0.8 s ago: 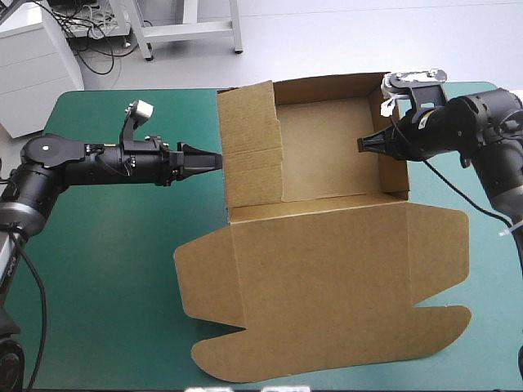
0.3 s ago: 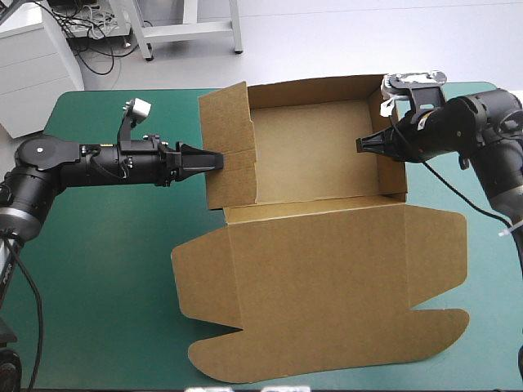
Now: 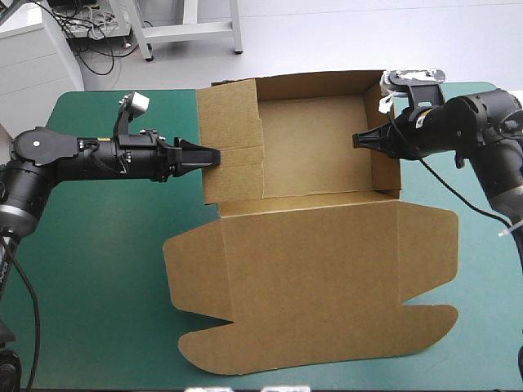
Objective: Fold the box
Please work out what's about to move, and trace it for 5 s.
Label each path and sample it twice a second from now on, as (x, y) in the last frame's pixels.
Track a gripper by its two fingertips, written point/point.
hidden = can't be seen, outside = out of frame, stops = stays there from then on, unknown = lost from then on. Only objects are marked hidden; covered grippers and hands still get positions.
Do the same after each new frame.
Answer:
brown cardboard box: (310, 232) (293, 230) (293, 233) (291, 239) (288, 247) (284, 255) (280, 264) stops
left gripper: (220, 154)/(220, 161) (213, 142)/(210, 168) (206, 154)/(198, 167) (209, 154)/(198, 163) (212, 158)/(200, 163) (216, 166)/(204, 170) (221, 174)/(209, 177) (227, 180)/(204, 179) (227, 164)/(195, 164) (205, 131)/(189, 156) (153, 211)/(150, 248)
right gripper: (380, 140)/(389, 141) (359, 148)/(368, 149) (356, 150)/(365, 151) (358, 157)/(367, 158) (357, 165)/(366, 166) (349, 175)/(359, 176) (342, 185)/(352, 186) (331, 193)/(359, 193) (327, 186)/(371, 186) (337, 156)/(387, 157) (333, 171)/(378, 173)

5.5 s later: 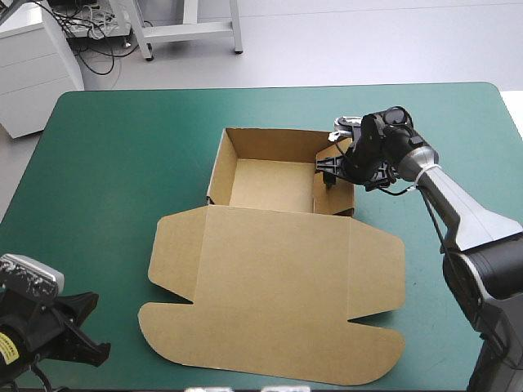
brown cardboard box: (279, 264) (291, 254) (363, 212) (446, 196) (451, 213) (455, 216) stops
left gripper: (98, 296)/(110, 346) (100, 320)/(113, 369) (96, 318)/(110, 367) (94, 317)/(110, 367) (96, 318)/(111, 367) (98, 319)/(112, 368) (100, 316)/(113, 367) (102, 308)/(114, 364) (101, 305)/(113, 368) (102, 312)/(115, 379) (102, 319)/(117, 390)
right gripper: (328, 187)/(368, 189) (355, 178)/(364, 178) (395, 137)/(404, 137) outside (521, 157)/(521, 158) outside outside (472, 154)/(475, 174) (416, 207)/(410, 251) (427, 252)/(413, 309) (438, 296)/(417, 366)

